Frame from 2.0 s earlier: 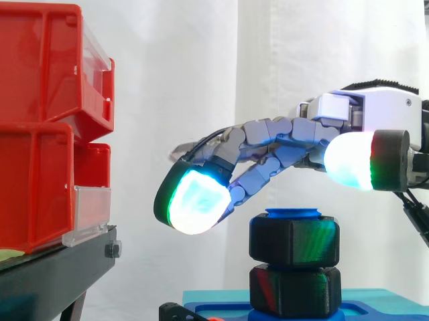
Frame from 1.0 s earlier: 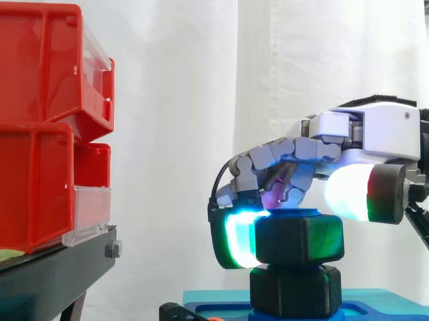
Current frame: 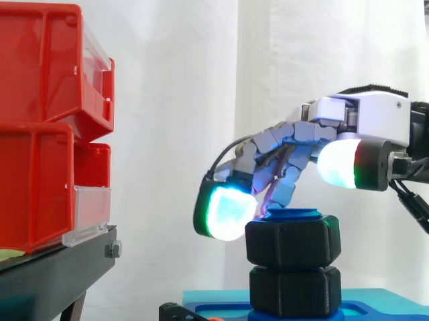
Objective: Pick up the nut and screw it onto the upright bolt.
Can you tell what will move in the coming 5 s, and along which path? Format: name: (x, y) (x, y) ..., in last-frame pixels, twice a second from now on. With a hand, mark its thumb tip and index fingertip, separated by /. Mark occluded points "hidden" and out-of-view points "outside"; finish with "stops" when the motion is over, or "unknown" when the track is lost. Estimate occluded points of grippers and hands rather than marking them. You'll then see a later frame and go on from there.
robot hand with glowing fingertips: (319, 162)/(223, 237) (320, 154)/(204, 227) (327, 182)/(221, 261) (320, 185)/(259, 270) (318, 176)/(245, 259) (322, 168)/(223, 249) (326, 161)/(201, 240) (330, 158)/(187, 236) (332, 169)/(204, 250) (330, 173)/(221, 259) (327, 182)/(239, 267)

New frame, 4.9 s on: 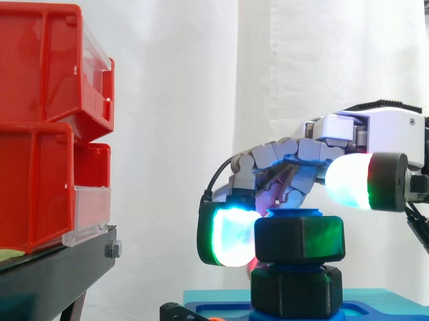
robot hand with glowing fingertips: (327, 180)/(232, 264) (326, 190)/(267, 278) (325, 162)/(233, 239) (331, 160)/(205, 232) (336, 172)/(204, 244) (334, 185)/(234, 262) (331, 189)/(263, 268) (330, 178)/(237, 249) (332, 173)/(216, 244) (337, 178)/(220, 258) (333, 183)/(238, 268)

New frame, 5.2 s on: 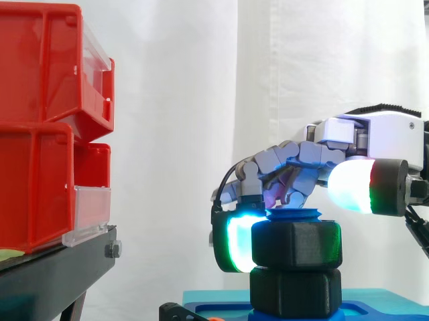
robot hand with glowing fingertips: (330, 185)/(249, 270) (330, 181)/(259, 272) (327, 158)/(225, 242) (328, 147)/(205, 233) (331, 160)/(213, 250) (329, 173)/(233, 256) (324, 158)/(224, 239) (319, 137)/(208, 217) (315, 126)/(195, 205) (316, 156)/(200, 235) (318, 179)/(210, 259)

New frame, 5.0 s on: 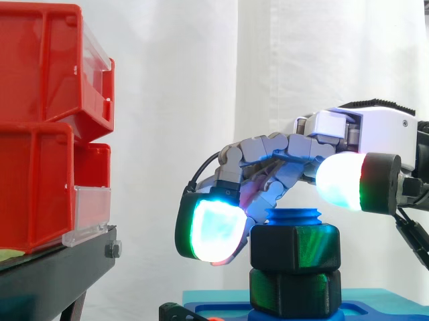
robot hand with glowing fingertips: (318, 179)/(210, 259) (317, 188)/(235, 273) (315, 190)/(249, 282) (315, 189)/(255, 282) (313, 189)/(259, 280) (312, 188)/(260, 270) (309, 173)/(196, 242) (318, 170)/(189, 253) (325, 196)/(202, 289) (328, 213)/(223, 304) (330, 212)/(235, 302)

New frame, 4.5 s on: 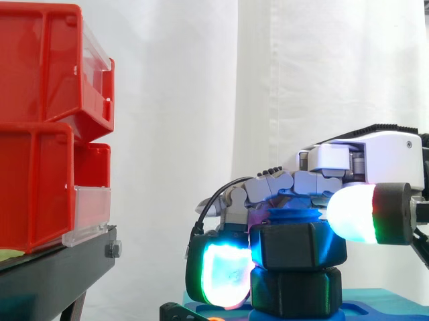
black hex nut: (298, 245) (297, 245) (296, 245) (295, 246) (296, 247) (296, 247) (299, 245) (301, 244) (290, 247) stops
robot hand with glowing fingertips: (328, 213)/(223, 304) (330, 212)/(235, 302) (331, 211)/(246, 299) (335, 219)/(232, 308) (334, 205)/(199, 278) (350, 230)/(219, 310) (354, 201)/(221, 291) (362, 193)/(225, 287) (350, 196)/(224, 275) (354, 174)/(220, 251) (355, 176)/(220, 256)

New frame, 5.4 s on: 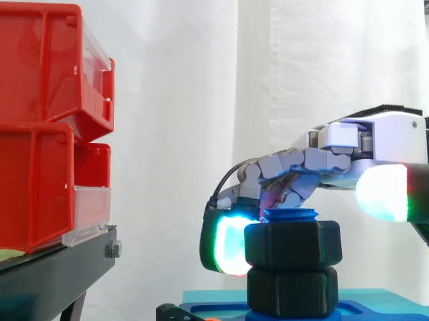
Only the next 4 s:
robot hand with glowing fingertips: (357, 192)/(235, 273) (342, 207)/(275, 284) (355, 172)/(275, 248) (368, 137)/(276, 211) (412, 82)/(320, 155) (428, 14)/(381, 49) (428, 72)/(415, 131) (428, 109)/(428, 175) (428, 112)/(428, 178)

